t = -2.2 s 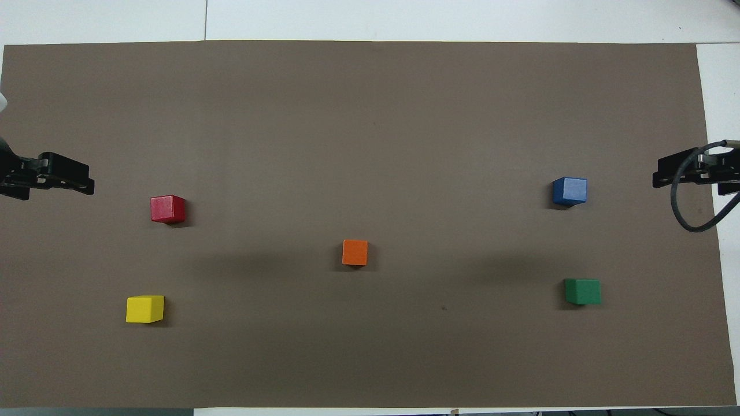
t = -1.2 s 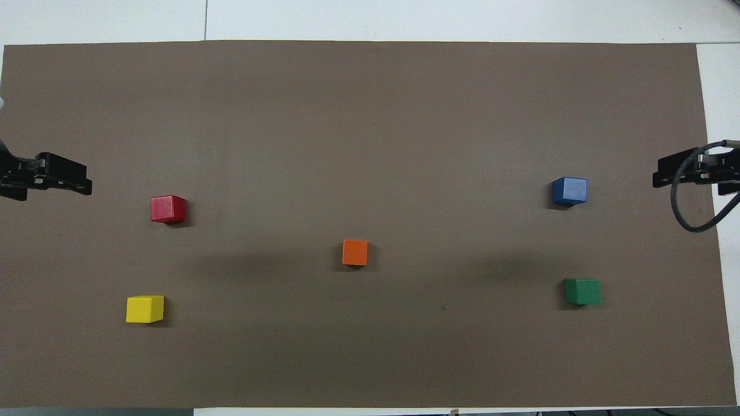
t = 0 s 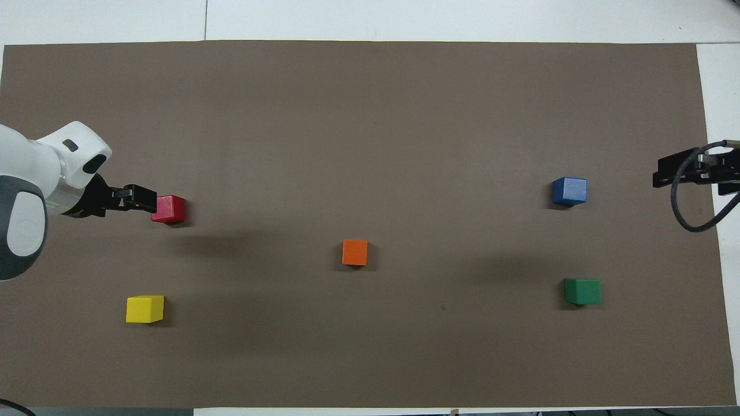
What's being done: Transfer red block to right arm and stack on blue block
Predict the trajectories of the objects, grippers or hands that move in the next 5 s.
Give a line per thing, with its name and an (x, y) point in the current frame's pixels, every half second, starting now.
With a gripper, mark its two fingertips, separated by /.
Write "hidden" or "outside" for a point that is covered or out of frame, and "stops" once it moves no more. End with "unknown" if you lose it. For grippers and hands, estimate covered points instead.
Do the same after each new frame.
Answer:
red block: (168, 209) (168, 209) (168, 209) (168, 209) (167, 210) (168, 209) (182, 197) (220, 182) (274, 179) (332, 185) (361, 188)
robot's left gripper: (153, 206)/(105, 210) (170, 210)/(126, 214) (175, 204)/(132, 208) (182, 205)/(141, 208) (185, 208)/(155, 210) (180, 202)/(158, 211) (197, 188)/(180, 208) (238, 166)/(231, 198) (280, 156)/(279, 189) (339, 170)/(345, 201) (363, 172)/(373, 202)
robot's right gripper: (720, 188)/(658, 180) (722, 186)/(661, 184) (633, 168)/(594, 165) (546, 137)/(541, 122) (461, 172)/(479, 156) (449, 195)/(485, 179) (422, 202)/(461, 190) (408, 200)/(448, 189) (387, 202)/(421, 193) (370, 201)/(400, 192) (369, 199)/(399, 192)

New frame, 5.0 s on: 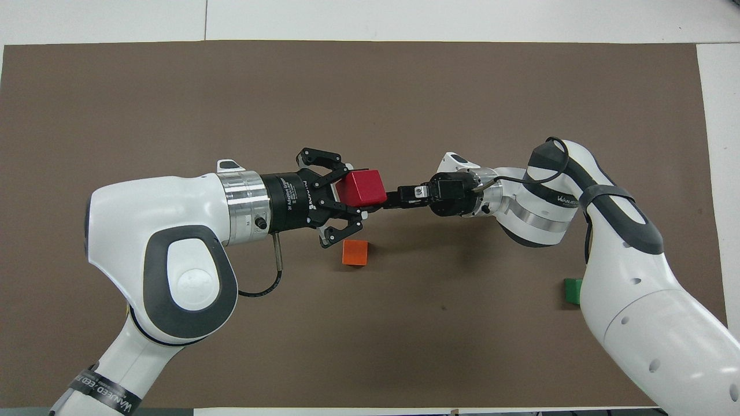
red block: (363, 188) (367, 195) (372, 202) (377, 207) (378, 208) (378, 207) (375, 204) (373, 200) (392, 181) (425, 156) (513, 151)
robot's left gripper: (366, 173)/(376, 203) (370, 178)/(380, 209) (377, 183)/(387, 213) (385, 189)/(394, 219) (383, 189)/(392, 219) (383, 188)/(392, 218) (373, 173)/(387, 219) (332, 151)/(352, 203) (258, 160)/(268, 213) (189, 195)/(183, 246) (155, 202)/(127, 243)
robot's right gripper: (368, 200)/(398, 193) (366, 198)/(393, 192) (362, 199)/(389, 194) (360, 198)/(381, 194) (360, 195)/(375, 193) (360, 195)/(375, 193) (358, 190)/(371, 188) (357, 187)/(369, 185) (361, 170)/(370, 165) (407, 148)/(408, 135) (509, 141)/(497, 129)

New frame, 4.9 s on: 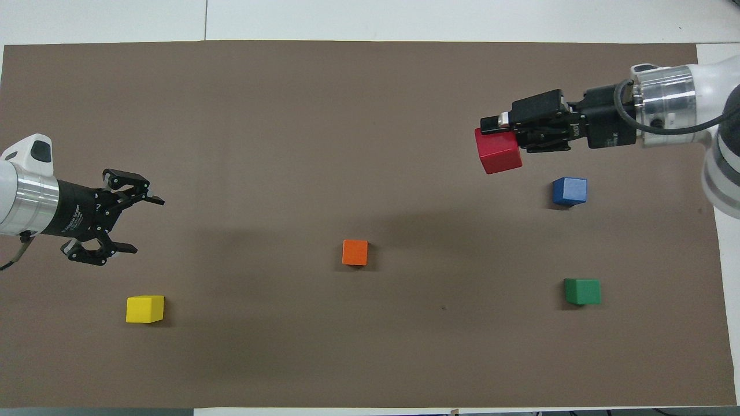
red block: (498, 150) (586, 156) (615, 153) (602, 149) (589, 165) (583, 183) stops
robot's left gripper: (158, 201)/(133, 246) (114, 196)/(72, 226) (100, 204)/(46, 218) (89, 187)/(30, 192) (98, 192)/(39, 193) (110, 192)/(52, 191) (110, 192)/(51, 191) (97, 191)/(36, 192) stops
robot's right gripper: (490, 141)/(482, 128) (591, 144)/(566, 140) (633, 144)/(601, 143) (614, 134)/(585, 136) (599, 153)/(572, 154) (594, 171)/(567, 171) stops

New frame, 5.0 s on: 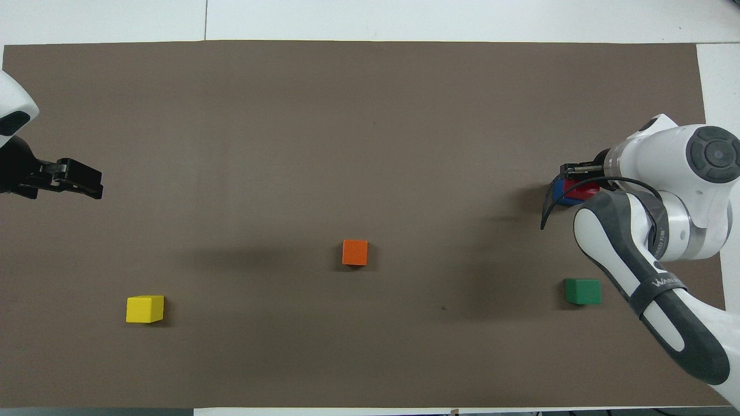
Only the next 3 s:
robot's left gripper: (95, 191)/(34, 192) (95, 191)/(34, 192) (96, 191)/(34, 192) (103, 188)/(43, 188) (120, 188)/(60, 185) stops
robot's right gripper: (592, 173)/(567, 173) (597, 173)/(563, 173) (609, 167)/(564, 168) (636, 161)/(585, 162) (680, 184)/(620, 183) (696, 193)/(634, 192) (704, 193)/(641, 191)

